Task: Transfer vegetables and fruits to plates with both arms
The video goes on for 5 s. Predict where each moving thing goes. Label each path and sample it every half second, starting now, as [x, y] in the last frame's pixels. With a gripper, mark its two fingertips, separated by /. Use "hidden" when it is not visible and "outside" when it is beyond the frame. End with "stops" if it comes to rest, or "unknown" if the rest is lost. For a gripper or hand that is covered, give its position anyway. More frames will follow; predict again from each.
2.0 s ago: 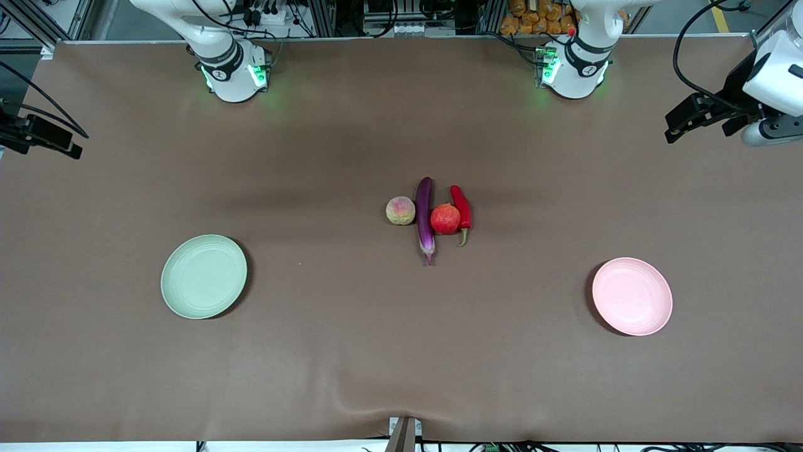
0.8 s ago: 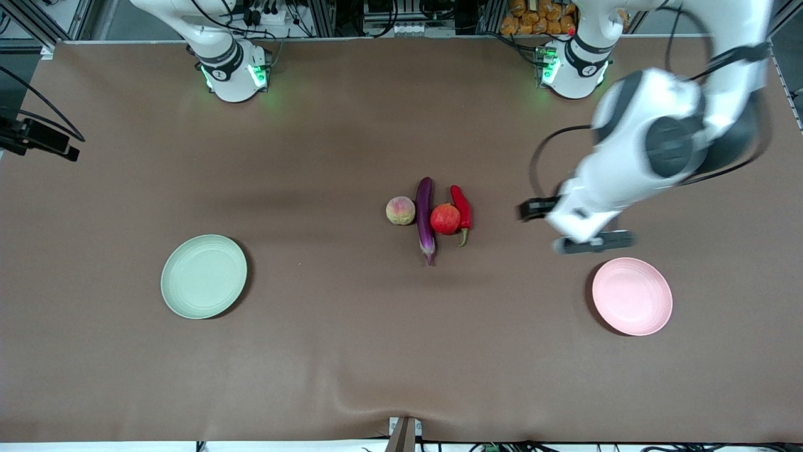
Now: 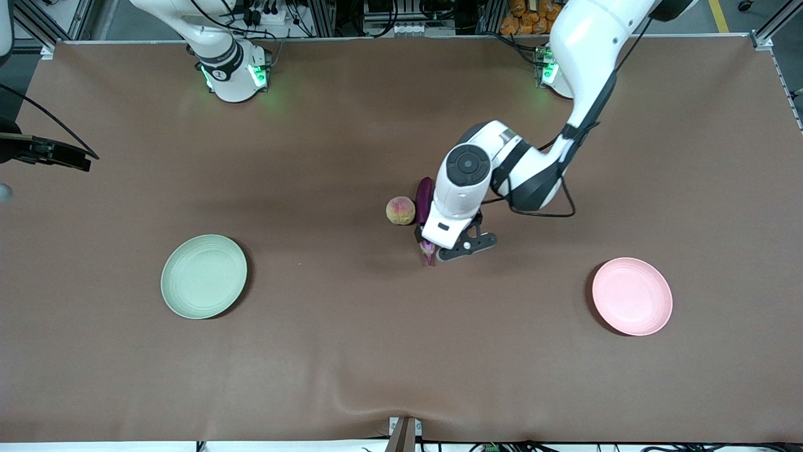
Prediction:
purple eggplant: [425, 218] [425, 218] hidden hidden hidden [436, 221] [479, 223] [521, 225] [591, 229] [609, 249] [621, 262]
robot's left gripper: [428, 240]/[462, 229] [419, 245]/[451, 237] [414, 243]/[443, 237] [419, 242]/[440, 240] [422, 243]/[435, 242] [426, 245]/[438, 244] [468, 256]/[481, 252] [524, 267]/[538, 265] [581, 266]/[595, 269] [593, 280]/[605, 285] [604, 287]/[616, 292]
robot's right gripper: [38, 159]/[88, 166] [61, 148]/[93, 171] [104, 146]/[121, 184] [153, 166]/[165, 206] [194, 187]/[207, 224] [227, 195]/[240, 230] [287, 203]/[298, 238] [353, 207]/[362, 238] [373, 192]/[388, 220] [387, 199]/[400, 226] [394, 201]/[406, 222]

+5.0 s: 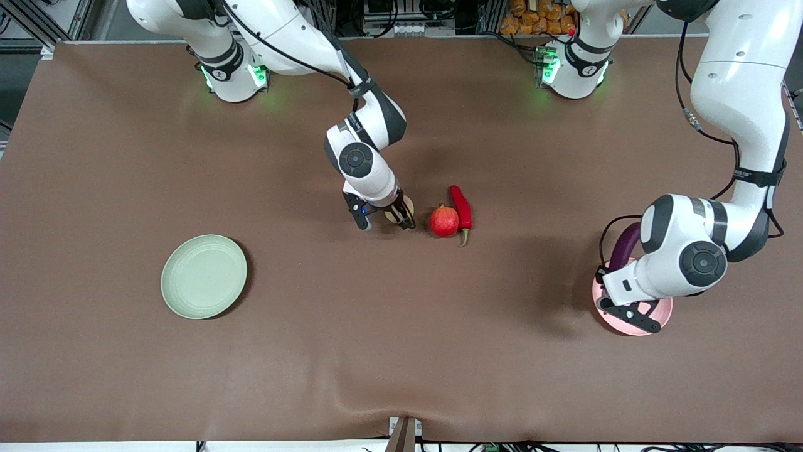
pink-yellow peach: [400, 210] [366, 235] [257, 250] [184, 263] [181, 268] [179, 272] stops
robot's left gripper: [603, 286]/[615, 292] [606, 295]/[617, 301] [601, 294]/[621, 306] [587, 289]/[620, 306] [553, 277]/[587, 285] [504, 262]/[538, 263] [466, 253]/[498, 251] [461, 247]/[486, 247] [458, 244]/[476, 243] [459, 242]/[473, 242] [461, 241]/[463, 241]
robot's right gripper: [394, 201]/[406, 222] [366, 227]/[376, 250] [241, 241]/[261, 264] [146, 254]/[171, 268] [153, 265]/[178, 273] [156, 267]/[185, 275] [159, 262]/[188, 270] [165, 250]/[191, 265] [199, 241]/[226, 260] [217, 237]/[244, 257] [236, 232]/[262, 255]

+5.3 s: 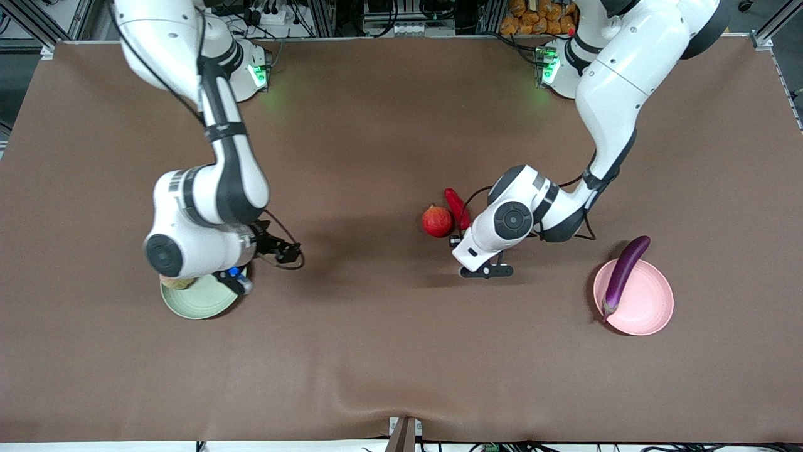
red pomegranate: [437, 221] [437, 221] hidden hidden [435, 223] [393, 238] [300, 266] [232, 280] [204, 277] stops
red chili pepper: [459, 213] [499, 226] [557, 241] [608, 252] [647, 266] [665, 276] hidden hidden [651, 303] stops
robot's left gripper: [465, 245]/[467, 245] [505, 256]/[508, 256] [549, 267]/[552, 267] [596, 282]/[599, 283] [647, 292]/[649, 294] [657, 302]/[660, 304] [650, 319]/[652, 322] [640, 320]/[642, 323] [634, 317]/[637, 320] [629, 311]/[650, 331] [643, 287]/[683, 310]
robot's right gripper: [269, 225]/[297, 246] [356, 216]/[387, 230] [405, 225]/[438, 231] [421, 221]/[453, 221] [419, 223]/[447, 223] [398, 233]/[427, 237] [275, 258]/[305, 270] [222, 268]/[252, 277] [189, 272]/[215, 276] [176, 268]/[205, 271] [150, 260]/[180, 262]

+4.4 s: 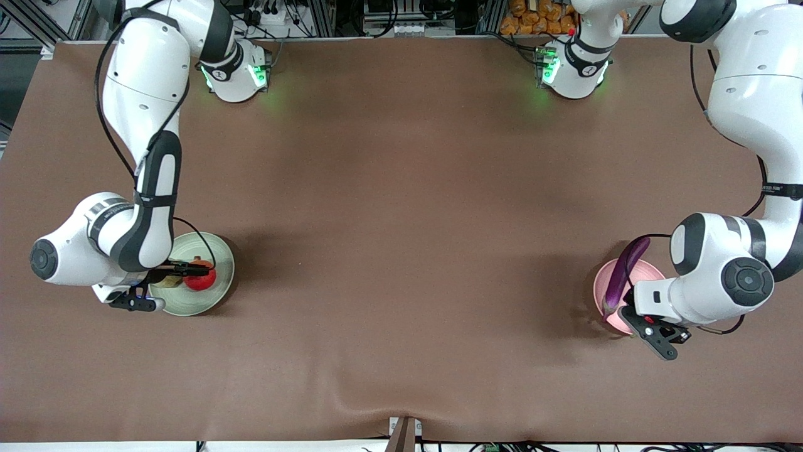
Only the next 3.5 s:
robot's left gripper: [629, 311]/[648, 330] [639, 290]/[678, 314] [667, 256]/[712, 271] [655, 235]/[703, 242] [641, 207]/[691, 208] [648, 194]/[701, 191] [676, 170]/[732, 163] [675, 146]/[725, 139]
robot's right gripper: [177, 269]/[205, 271] [153, 261]/[183, 263] [118, 247]/[150, 247] [72, 217]/[113, 217] [65, 159]/[109, 162] [51, 141]/[102, 144] [31, 141]/[83, 143] [31, 147]/[83, 149]

